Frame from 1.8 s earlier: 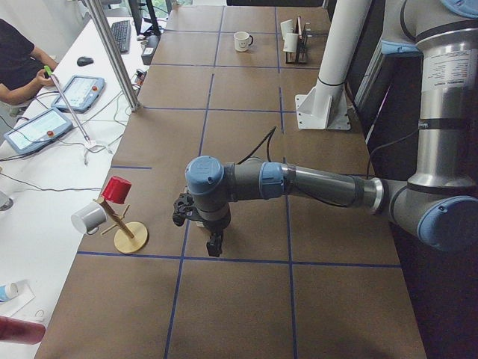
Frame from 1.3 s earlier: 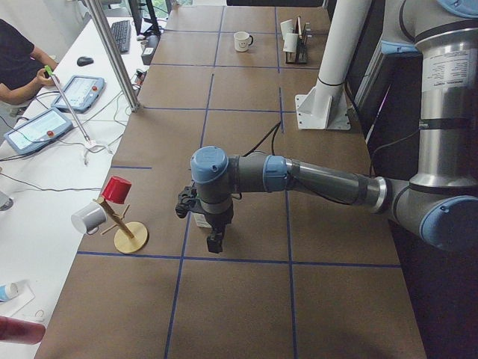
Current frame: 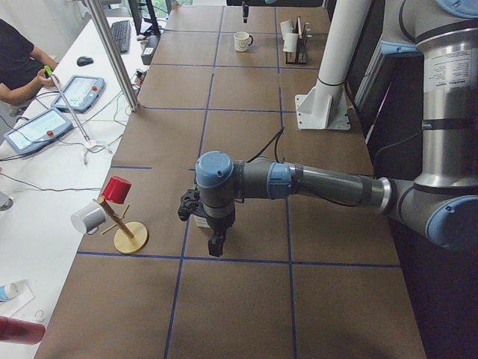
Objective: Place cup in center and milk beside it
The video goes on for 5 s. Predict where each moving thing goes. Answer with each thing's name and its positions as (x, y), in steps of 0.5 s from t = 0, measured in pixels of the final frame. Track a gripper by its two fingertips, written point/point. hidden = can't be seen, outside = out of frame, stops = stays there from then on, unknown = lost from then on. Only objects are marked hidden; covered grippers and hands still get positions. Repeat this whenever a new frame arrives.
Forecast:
white smiley mug: (243, 41) (243, 42) (243, 42) (240, 46) (234, 53) (230, 69) (225, 86) (221, 99) stops
robot's left gripper: (220, 254)/(229, 228) (220, 252)/(228, 226) (220, 252)/(227, 226) (218, 249)/(225, 223) (216, 245)/(224, 219) (217, 243)/(224, 216) (217, 240)/(224, 214) (216, 236)/(223, 211) (204, 208)/(209, 185) (197, 198)/(203, 177) (197, 204)/(202, 183)
robot's right gripper: (247, 25)/(246, 20) (242, 37)/(242, 32) (242, 42)/(242, 38) (242, 42)/(242, 41) (234, 51)/(234, 51) (228, 77)/(228, 77) (222, 92)/(222, 91) (222, 96)/(223, 94) (218, 72)/(222, 67) (223, 52)/(226, 48) (223, 52)/(227, 48)

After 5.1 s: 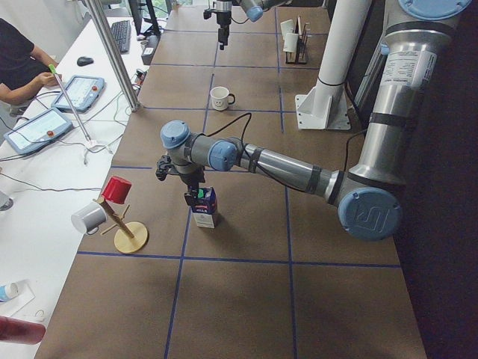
blue and white milk carton: (205, 207) (205, 207) (208, 178) (211, 145) (214, 111) (216, 102) stops
robot's left gripper: (198, 205)/(203, 184) (201, 207)/(207, 187) (198, 183)/(200, 175) (210, 125)/(211, 118) (216, 101)/(216, 95) (216, 98)/(216, 93) (218, 98)/(218, 92) (218, 98)/(218, 90) (210, 83)/(209, 69) (207, 92)/(208, 77) (188, 139)/(195, 122)
robot's right gripper: (223, 52)/(227, 48) (225, 54)/(228, 50) (226, 53)/(229, 49) (230, 44)/(233, 40) (233, 42)/(236, 38) (233, 43)/(236, 38) (233, 44)/(236, 39) (234, 44)/(236, 40) (234, 44)/(236, 40) (232, 40)/(235, 36) (230, 11)/(231, 9)

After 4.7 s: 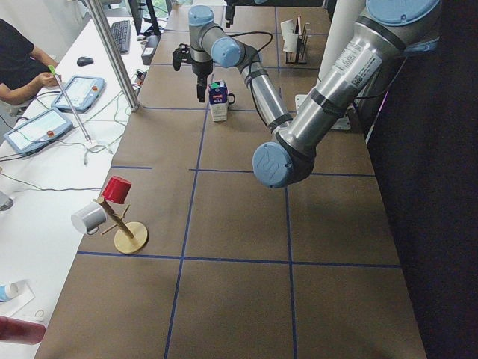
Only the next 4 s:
robot's left gripper: (202, 103)/(205, 87) (180, 165)/(191, 147) (168, 240)/(184, 216) (176, 256)/(187, 228) (179, 261)/(189, 233) stops
robot's right gripper: (230, 31)/(232, 28) (232, 6)/(233, 3) (239, 0)/outside (245, 4)/outside (246, 6)/(244, 2) stops

